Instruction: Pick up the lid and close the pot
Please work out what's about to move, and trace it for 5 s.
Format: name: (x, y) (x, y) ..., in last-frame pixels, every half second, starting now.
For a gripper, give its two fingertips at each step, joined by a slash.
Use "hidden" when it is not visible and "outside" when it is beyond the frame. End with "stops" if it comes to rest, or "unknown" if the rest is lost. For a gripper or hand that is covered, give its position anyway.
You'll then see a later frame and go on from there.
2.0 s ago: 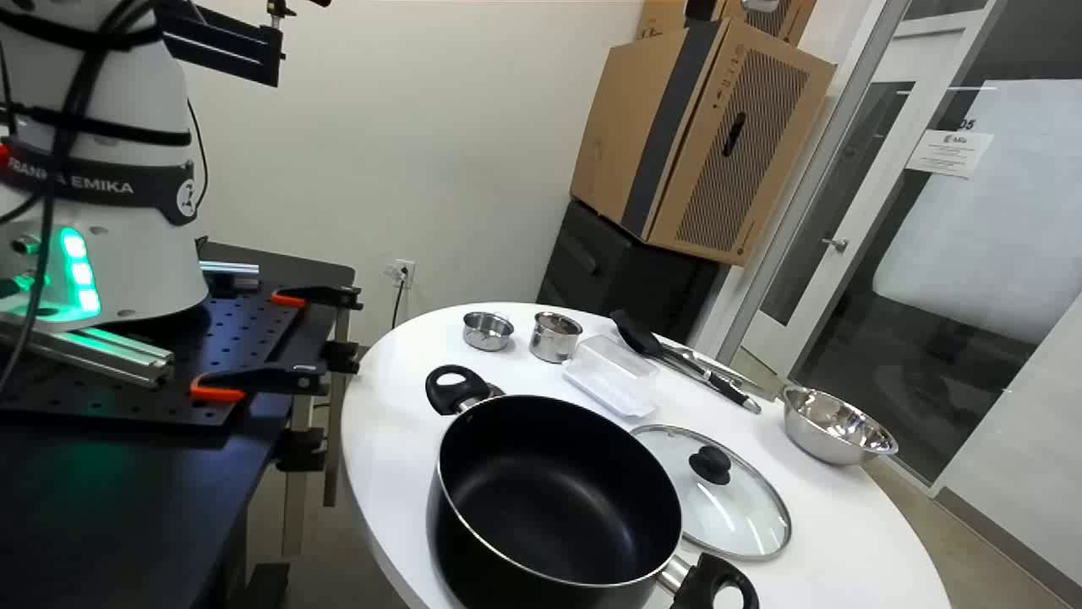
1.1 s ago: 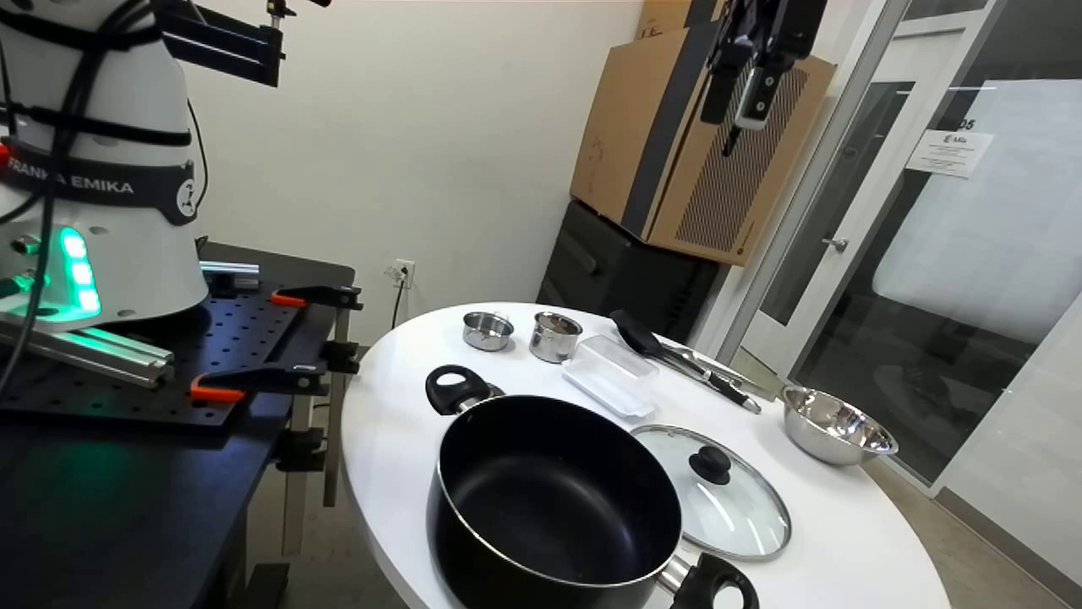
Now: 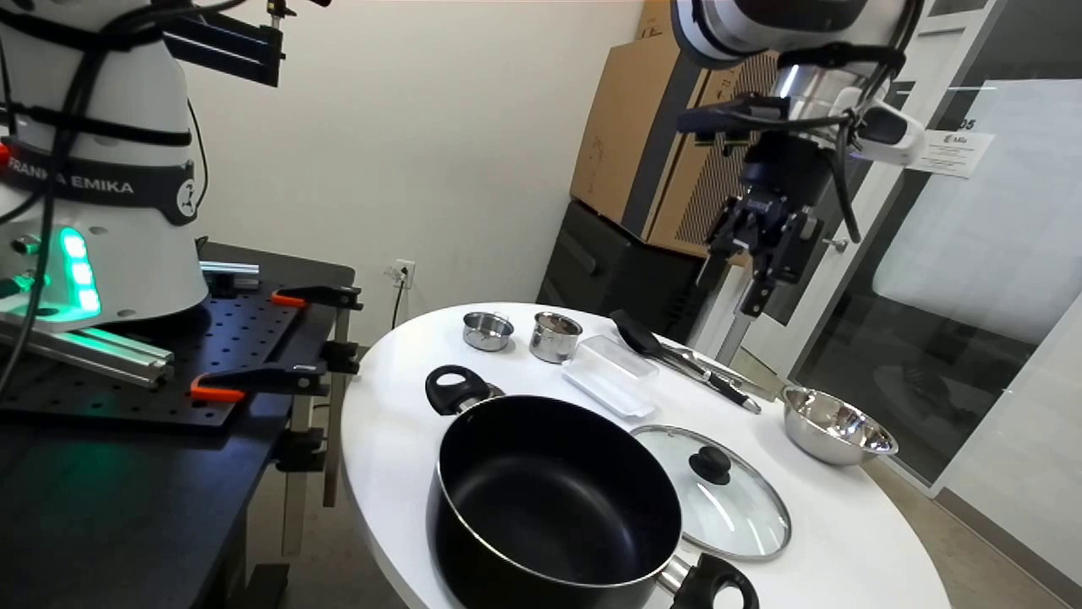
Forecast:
gripper: (743, 319)/(706, 292) (801, 366)/(738, 340) (810, 377)/(747, 350) (804, 383)/(741, 354) (757, 420)/(706, 383) (739, 446)/(695, 405) (740, 452)/(697, 412) (754, 472)/(709, 430) (751, 481)/(708, 438) (741, 482)/(699, 440) (726, 478)/(702, 453)

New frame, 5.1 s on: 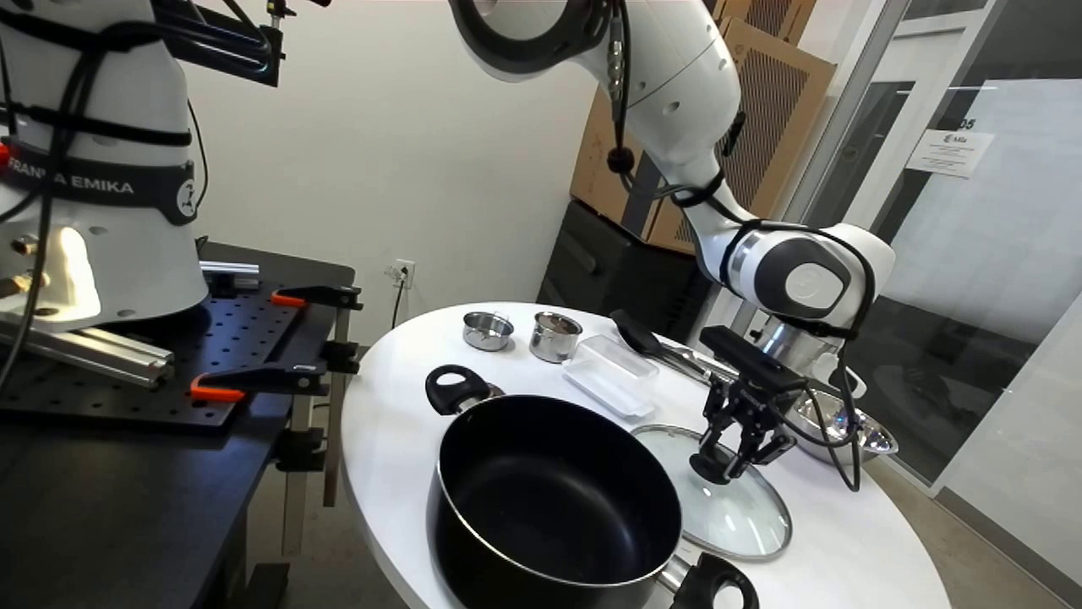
glass lid with black knob: (710, 489) (720, 471) (772, 418) (795, 404) (745, 431) (707, 436) (677, 457) (626, 485) (586, 473) (555, 472) (547, 478)
gripper: (725, 477)/(704, 455) (732, 466)/(711, 444) (795, 400)/(769, 381) (819, 381)/(785, 362) (773, 408)/(733, 387) (739, 408)/(699, 387) (702, 438)/(664, 415) (663, 455)/(624, 430) (617, 438)/(578, 417) (587, 433)/(548, 411) (578, 439)/(539, 416)

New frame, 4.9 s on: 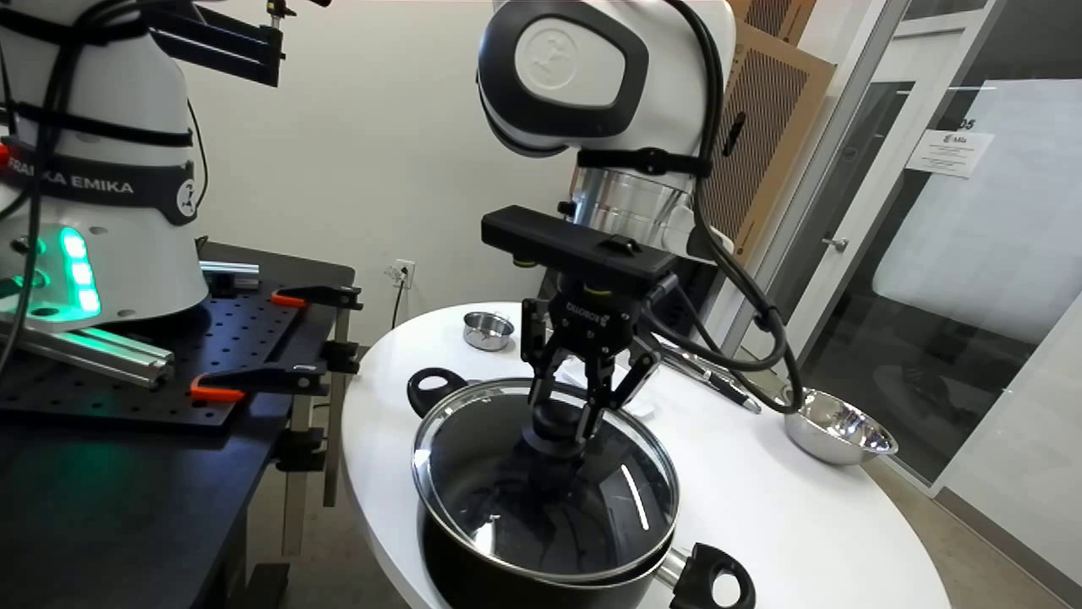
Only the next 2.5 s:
gripper: (580, 438)/(541, 415) (576, 434)/(538, 412) (582, 434)/(544, 411) (592, 435)/(554, 412) (613, 438)/(555, 402) (637, 432)/(563, 389)

